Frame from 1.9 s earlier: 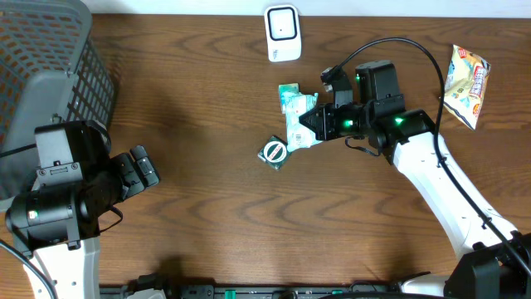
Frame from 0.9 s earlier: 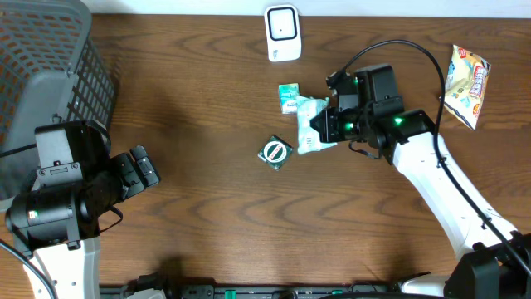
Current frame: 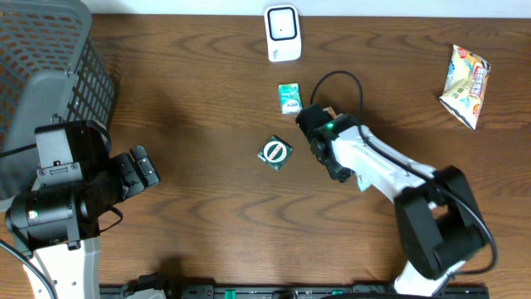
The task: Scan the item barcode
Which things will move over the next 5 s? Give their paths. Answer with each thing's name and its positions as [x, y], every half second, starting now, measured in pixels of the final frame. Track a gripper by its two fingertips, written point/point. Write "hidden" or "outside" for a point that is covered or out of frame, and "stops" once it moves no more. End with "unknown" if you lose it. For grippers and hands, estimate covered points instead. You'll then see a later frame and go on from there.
light teal wipes packet: [349, 173] [350, 174] [350, 174] [350, 174] [350, 174] [349, 174] [347, 174] [347, 173] [347, 171] [343, 157] [333, 127]
robot's right gripper: [360, 162]/[360, 161] [354, 170]/[359, 167] [314, 190]/[328, 182] [328, 162]/[359, 150] [341, 178]/[365, 173] [348, 180]/[354, 178] [350, 179]/[350, 179] [339, 181]/[355, 178] [341, 178]/[358, 174] [349, 174]/[349, 174] [336, 145]/[336, 145]

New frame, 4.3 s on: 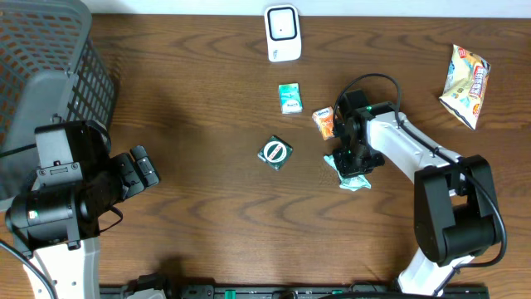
light teal wipes packet: [347, 169] [337, 139] [324, 99] [299, 36] [280, 13] [306, 20] [392, 49] [442, 77] [425, 70] hidden [424, 71]
robot's right gripper: [350, 174]/[350, 174] [341, 170]/[341, 170] [325, 107]/[326, 107] [299, 33]/[299, 33] [281, 23]/[281, 23] [302, 29]/[302, 29] [431, 51]/[431, 51] [445, 69]/[474, 73] [417, 76]/[441, 80] [368, 75]/[394, 76] [313, 118]/[336, 115]

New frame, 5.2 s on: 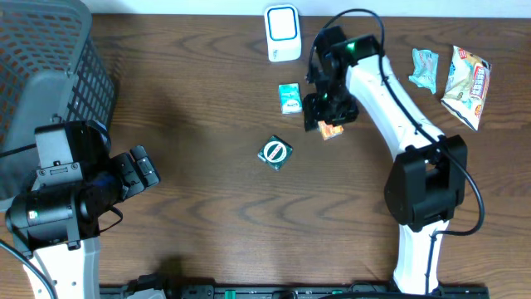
small orange tissue pack: [328, 123] [328, 123] [328, 123] [328, 123] [327, 124] [323, 125] [322, 125] [322, 125] [316, 124] [308, 122] [306, 113]
robot's right gripper: [307, 128]/[330, 125] [319, 120]/[346, 117] [326, 108]/[351, 106] [322, 115]/[341, 114] [321, 124]/[333, 124] [317, 127]/[331, 128] [322, 124]/[335, 127] [319, 128]/[332, 130] [321, 130]/[327, 131] [309, 131]/[309, 131] [309, 117]/[309, 117]

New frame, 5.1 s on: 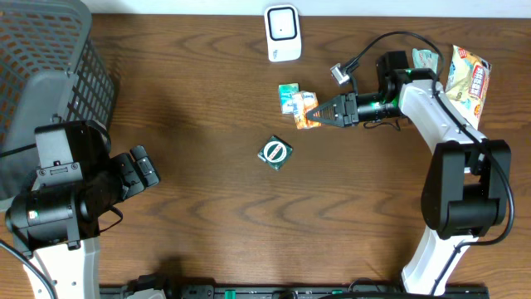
small orange tissue pack: [306, 110] [307, 104] [313, 114] [316, 118] [316, 118] [316, 118] [314, 114] [309, 109] [305, 103] [302, 60] hidden
robot's right gripper: [308, 114]/[308, 114] [309, 110]/[309, 110] [315, 120]/[315, 120] [318, 123]/[318, 123] [318, 123]/[318, 123] [318, 123]/[318, 123] [317, 123]/[317, 123] [301, 134]/[301, 134] [302, 126]/[302, 126] [307, 61]/[307, 61] [303, 24]/[303, 24]

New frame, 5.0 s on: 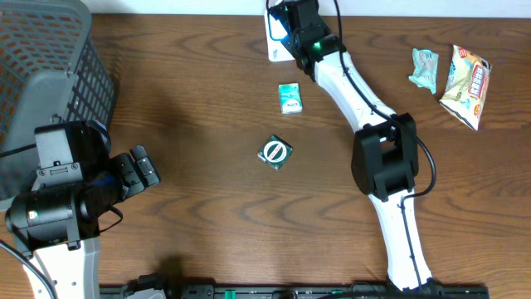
robot's right gripper: [303, 24]/[303, 24] [291, 19]/[291, 19] [297, 18]/[297, 18] [377, 20]/[377, 20] [442, 71]/[452, 70] [417, 78]/[457, 79] [323, 58]/[354, 57] [278, 88]/[309, 85] [301, 97]/[314, 97] [286, 89]/[301, 90] [286, 100]/[300, 100]

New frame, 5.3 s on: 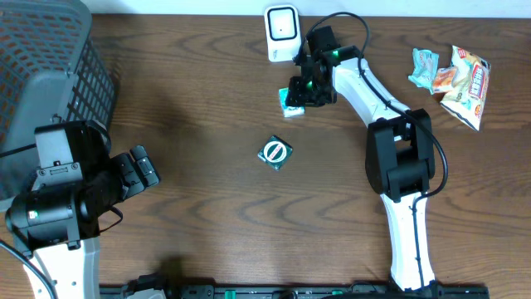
small teal tissue pack: [291, 101] [298, 121] [303, 136] [303, 136] [303, 136] [305, 134] [308, 131] [312, 128] [311, 128] [311, 130] [312, 135]
robot's right gripper: [289, 104]/[299, 104] [304, 132]/[309, 132] [329, 139]/[341, 141] [314, 143]/[316, 143] [288, 138]/[288, 138] [298, 153]/[298, 153] [329, 124]/[329, 124] [307, 116]/[321, 118] [308, 119]/[333, 123] [311, 130]/[315, 131] [307, 132]/[309, 133]

